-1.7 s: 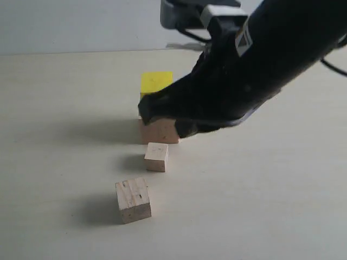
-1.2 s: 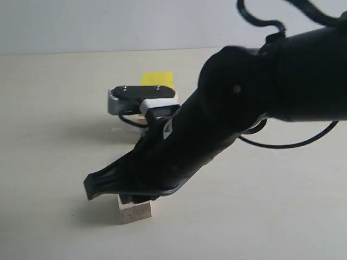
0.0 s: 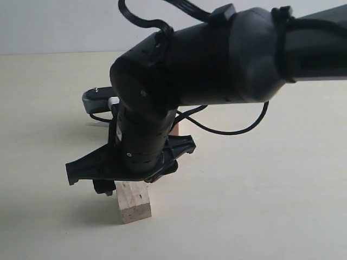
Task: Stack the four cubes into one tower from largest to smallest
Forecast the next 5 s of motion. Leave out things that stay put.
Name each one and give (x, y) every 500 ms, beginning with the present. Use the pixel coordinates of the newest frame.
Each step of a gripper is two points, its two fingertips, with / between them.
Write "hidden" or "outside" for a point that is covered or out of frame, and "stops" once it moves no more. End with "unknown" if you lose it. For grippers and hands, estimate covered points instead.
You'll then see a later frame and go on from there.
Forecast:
medium wooden cube: (133, 200) (133, 200) (138, 202) (137, 155) (143, 110) (149, 65) (156, 29) (160, 30) (157, 47) (160, 60) (162, 65)
robot's right gripper: (106, 190)/(148, 178) (112, 199)/(150, 186) (116, 201)/(149, 189) (139, 71)/(178, 66) (124, 29)/(160, 30) (131, 40)/(164, 45) (133, 33)/(166, 36) (144, 7)/(179, 10) (138, 43)/(170, 45) (145, 47)/(178, 49) (142, 60)/(175, 62)

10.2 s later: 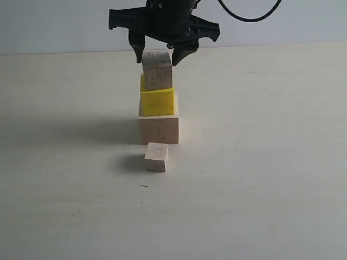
robot's left gripper: outside outside outside outside (1, 134)/(3, 134) (24, 164)/(27, 164) (32, 160)/(35, 160) (81, 152)/(107, 155) (124, 160)/(150, 168) (140, 154)/(166, 163) (151, 150)/(182, 160)
robot's right gripper: (138, 59)/(172, 63) (130, 60)/(168, 66) (126, 41)/(167, 50) outside outside (240, 95)/(240, 95) (211, 94)/(211, 94) (218, 108)/(218, 108) outside outside outside

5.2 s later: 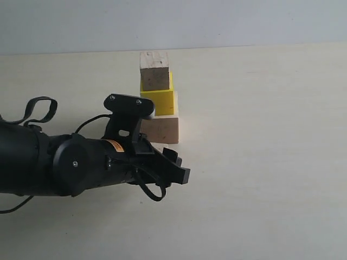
robot's left gripper: (151, 157)/(182, 167) (151, 158)/(181, 168) (151, 163)/(180, 173) (144, 159)/(172, 168) (142, 149)/(169, 159) (140, 146)/(169, 157) (143, 140)/(175, 152) (143, 146)/(175, 159) stops
robot's right gripper: outside outside outside outside outside outside outside outside outside (346, 105)/(346, 105) (343, 102)/(343, 102)

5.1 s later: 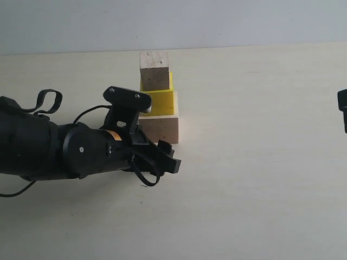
small wooden cube: (157, 157) (157, 157) (157, 157) (157, 157) (157, 156) (153, 164) (143, 185) (161, 131) (158, 94) (155, 56) (153, 34)
robot's left gripper: (143, 145)/(175, 157) (144, 147)/(174, 159) (144, 151)/(175, 164) (143, 156)/(173, 169) (147, 155)/(168, 164) (145, 164)/(167, 173) (126, 204)/(149, 211) (129, 133)/(157, 137) (81, 26)/(117, 28) (117, 32)/(151, 36) (142, 32)/(173, 33)
robot's right gripper: (342, 102)/(342, 102) (340, 102)/(340, 102) (339, 101)/(339, 101) (337, 98)/(337, 98) stops

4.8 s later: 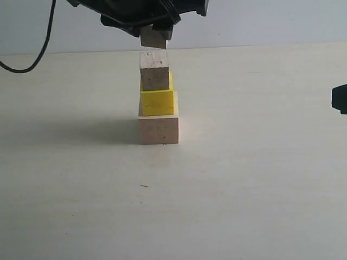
small wooden cube: (153, 34) (152, 36) (154, 36) (158, 42) (157, 44) (157, 43) (158, 47) (155, 51) stops
robot's left gripper: (139, 30)/(171, 33) (134, 37)/(165, 37) (140, 36)/(171, 34) (144, 38)/(174, 35) (150, 47)/(179, 44) (138, 45)/(168, 43) (144, 45)/(174, 42) (141, 51)/(170, 50) stops
robot's right gripper: (335, 100)/(335, 100) (335, 99)/(336, 99) outside outside (340, 97)/(341, 96) (339, 96)/(339, 96) stops

